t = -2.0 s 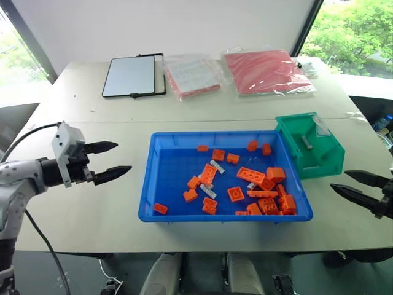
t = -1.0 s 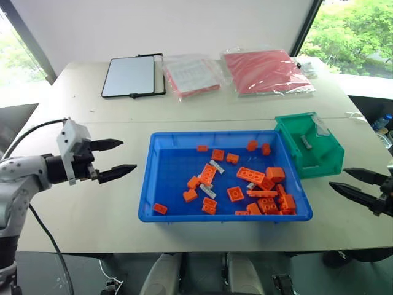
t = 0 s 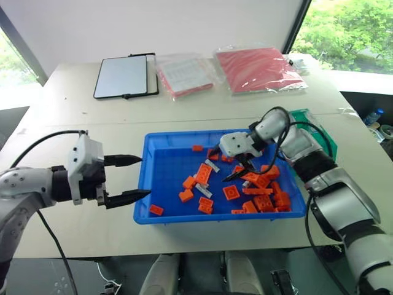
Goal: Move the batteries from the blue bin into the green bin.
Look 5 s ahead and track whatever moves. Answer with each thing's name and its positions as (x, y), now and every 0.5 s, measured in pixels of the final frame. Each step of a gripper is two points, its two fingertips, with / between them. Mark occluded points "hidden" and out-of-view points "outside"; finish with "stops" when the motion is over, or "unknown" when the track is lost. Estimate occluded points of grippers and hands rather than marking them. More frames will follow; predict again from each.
grey battery: (204, 191) (203, 190) (203, 190) (202, 190) (202, 190) (201, 189) (202, 188) (255, 137) (296, 146) (302, 152) (303, 152)
grey battery: (212, 165) (215, 164) (218, 164) (220, 163) (220, 163) hidden hidden (220, 163) (219, 162) (219, 162) hidden
long orange brick: (203, 174) (199, 172) (194, 170) (191, 168) stops
left gripper: (142, 159)/(152, 191) (145, 157)/(153, 188) (147, 156)/(155, 186) (149, 155)/(156, 186) (152, 155)/(158, 185) (154, 156)/(159, 186) (155, 154)/(159, 184) (155, 150)/(160, 179) (158, 148)/(162, 178) stops
right gripper: (208, 155)/(222, 181) (199, 152)/(208, 173) (189, 148)/(194, 164) (191, 139)/(192, 150) (205, 165)/(200, 172) (206, 183)/(201, 191) (205, 185)/(202, 192) (257, 138)/(254, 142) (284, 116)/(268, 122) (231, 161)/(217, 172) (209, 169)/(198, 181)

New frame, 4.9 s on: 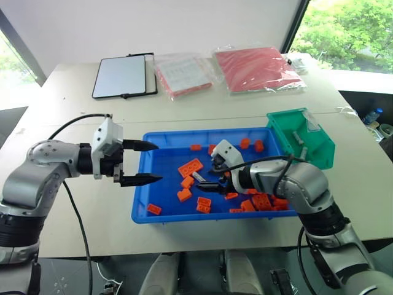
grey battery: (200, 179) (209, 157) (274, 139) hidden (295, 151) (295, 151) (295, 151) (297, 151) (298, 151) (299, 151) hidden
grey battery: hidden (219, 163) (217, 162) (220, 163) (217, 162) (213, 161) (292, 145) (293, 148) (293, 150) (294, 151) hidden
long orange brick: hidden (244, 173) (242, 172) (245, 173) (243, 173) (243, 173) (243, 173) (242, 172) (242, 172) (230, 171) (212, 170)
square orange brick: (230, 192) (230, 192) (229, 191) (231, 192) (230, 191) (230, 191) (230, 191) (229, 186) (228, 181) (214, 178) (189, 181)
left gripper: (159, 147)/(163, 177) (159, 145)/(163, 175) (160, 142)/(165, 172) (160, 141)/(165, 171) (161, 142)/(165, 171) (161, 141)/(165, 171) (161, 138)/(166, 167) (162, 139)/(167, 168) (162, 139)/(167, 169) (163, 139)/(168, 169) (165, 137)/(170, 166)
right gripper: (208, 172)/(195, 186) (213, 156)/(209, 162) (275, 137)/(270, 141) (238, 145)/(228, 153) (222, 161)/(211, 170) (217, 162)/(213, 166) (297, 136)/(293, 140) (271, 152)/(268, 155) (244, 168)/(242, 171) (230, 171)/(229, 178) (232, 167)/(236, 187)

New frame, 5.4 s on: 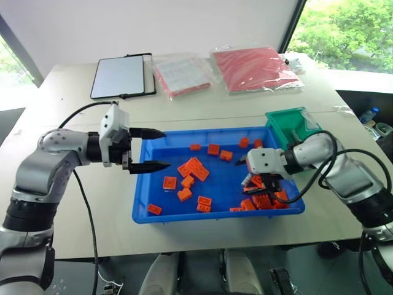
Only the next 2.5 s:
grey battery: (247, 179) (243, 173) (239, 169) (260, 144) (290, 136) hidden
left gripper: (166, 135)/(171, 165) (165, 135)/(170, 165) (164, 134)/(170, 164) (163, 133)/(169, 163) (164, 131)/(170, 160) (153, 126)/(160, 154)
right gripper: (235, 165)/(241, 193) (235, 158)/(239, 184) (238, 158)/(239, 175) (265, 142)/(263, 148) (305, 118)/(301, 121) (309, 142)/(303, 153)

